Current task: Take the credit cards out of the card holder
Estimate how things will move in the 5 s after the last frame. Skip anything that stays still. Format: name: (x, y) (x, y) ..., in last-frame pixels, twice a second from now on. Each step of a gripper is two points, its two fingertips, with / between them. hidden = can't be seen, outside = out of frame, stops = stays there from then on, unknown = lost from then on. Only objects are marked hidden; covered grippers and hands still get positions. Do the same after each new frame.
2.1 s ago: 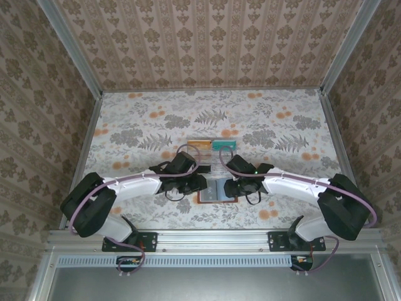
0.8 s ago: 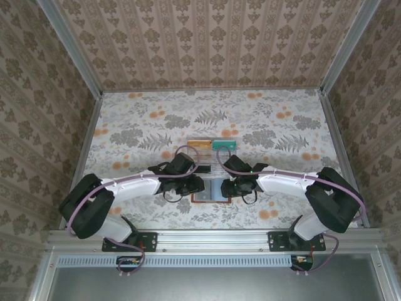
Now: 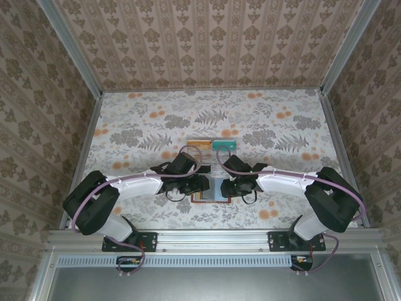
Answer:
black VIP card: (203, 189) (203, 189) (206, 189) (210, 189) stops
robot's left gripper: (200, 190)/(208, 187) (204, 189)/(215, 186) (214, 187)/(224, 186) (218, 189)/(228, 188) (221, 187)/(230, 186) (223, 188)/(231, 187) (222, 185)/(229, 184) (202, 188)/(202, 188) stops
robot's right gripper: (225, 193)/(232, 192) (224, 193)/(231, 192) (228, 192)/(236, 192) (232, 186)/(240, 187) (234, 186)/(242, 187) (236, 183)/(245, 184) (238, 185)/(246, 186) (223, 185)/(228, 185) (218, 188)/(222, 189) (216, 190)/(220, 191) (217, 190)/(219, 191)

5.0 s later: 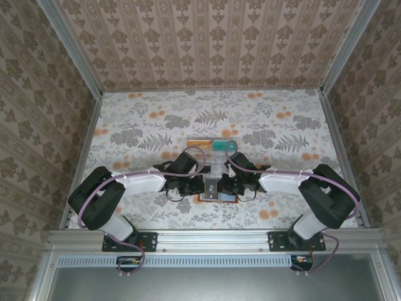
black VIP card: (211, 189) (212, 188) (214, 188) (212, 188) (218, 189) (226, 189) (235, 186) (224, 166) (207, 167) (202, 170) (201, 170)
robot's left gripper: (203, 191)/(203, 191) (202, 191)/(202, 191) (202, 191)/(202, 191) (202, 191)/(202, 191) (202, 191)/(202, 191) (202, 191)/(202, 191) (198, 191)/(198, 191) (170, 173)/(187, 165) (152, 180)/(168, 170) (147, 184)/(163, 173) (146, 185)/(162, 174)
robot's right gripper: (217, 190)/(218, 191) (221, 189)/(221, 189) (218, 189)/(222, 190) (218, 189)/(219, 189) (225, 190)/(225, 190) (231, 191)/(231, 191) (240, 188)/(240, 188) (229, 166)/(230, 166) (207, 165)/(207, 165) (205, 166)/(205, 166) (203, 169)/(203, 169)

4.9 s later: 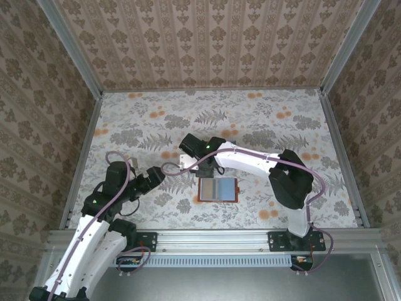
robot's left gripper: (146, 185)/(162, 174) (146, 186)/(162, 174) (147, 187)/(163, 176) (155, 185)/(167, 175) (182, 184)/(191, 180) (197, 183)/(204, 181) (202, 187)/(208, 186) (202, 189)/(207, 188) (202, 190)/(207, 188) (204, 190)/(211, 189) (206, 190)/(216, 188)
robot's right gripper: (203, 167)/(203, 167) (202, 168)/(202, 165) (202, 164)/(203, 160) (208, 163)/(210, 159) (231, 180)/(232, 180) (233, 187)/(234, 187) stops

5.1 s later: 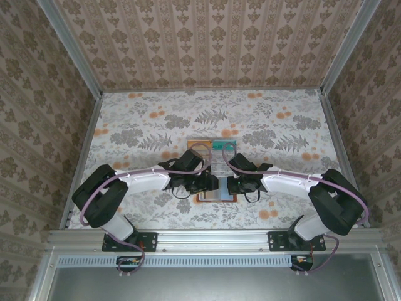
robot's left gripper: (206, 190)/(217, 188) (207, 189)/(220, 187) (218, 184)/(230, 182) (225, 184)/(238, 183) (223, 188)/(236, 187) (213, 182)/(217, 182) (202, 190)/(202, 190) stops
robot's right gripper: (230, 189)/(232, 189) (229, 188)/(230, 188) (235, 185)/(237, 185) (244, 181)/(247, 182) (243, 183)/(246, 183) (233, 183)/(236, 183) (218, 185)/(220, 186) stops

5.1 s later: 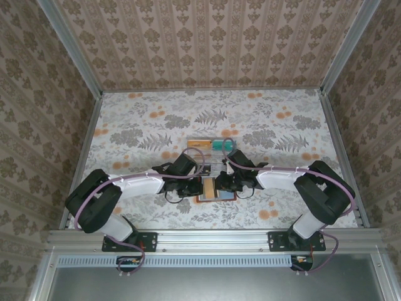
gold card with black stripe: (211, 188) (214, 188) (209, 174) (204, 161) (200, 149) (199, 149) (199, 149) (199, 149) stops
robot's left gripper: (201, 192)/(201, 192) (201, 192)/(201, 192) (199, 192)/(199, 192) (178, 175)/(196, 170) (155, 175)/(172, 165) (153, 175)/(169, 165) (153, 176)/(169, 165) (153, 176)/(169, 165) (153, 176)/(168, 166) (152, 178)/(168, 167) (151, 180)/(167, 170)
robot's right gripper: (215, 187)/(218, 188) (222, 187)/(222, 187) (232, 183)/(232, 183) (225, 161)/(226, 161) (206, 148)/(207, 148) (203, 145)/(203, 144) (202, 146)/(202, 145) (200, 143)/(200, 143) (199, 147)/(200, 145) (201, 147)/(202, 139) (201, 142)/(202, 134)

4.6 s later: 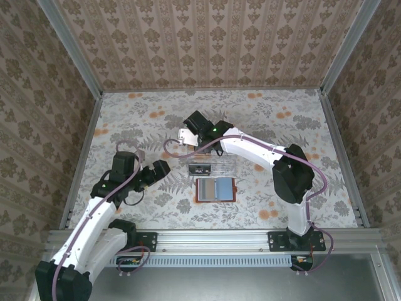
robot's left gripper: (152, 179)/(168, 168) (152, 180)/(167, 170) (169, 182)/(183, 174) (191, 183)/(201, 179) (197, 187)/(206, 184) (200, 188)/(208, 186) (201, 188)/(209, 186) (200, 187)/(207, 185) (198, 188)/(205, 187) (200, 189)/(208, 187) (202, 188)/(214, 186)
robot's right gripper: (201, 145)/(202, 137) (201, 143)/(203, 135) (214, 153)/(218, 149) (230, 184)/(234, 182) (231, 191)/(236, 190) stops

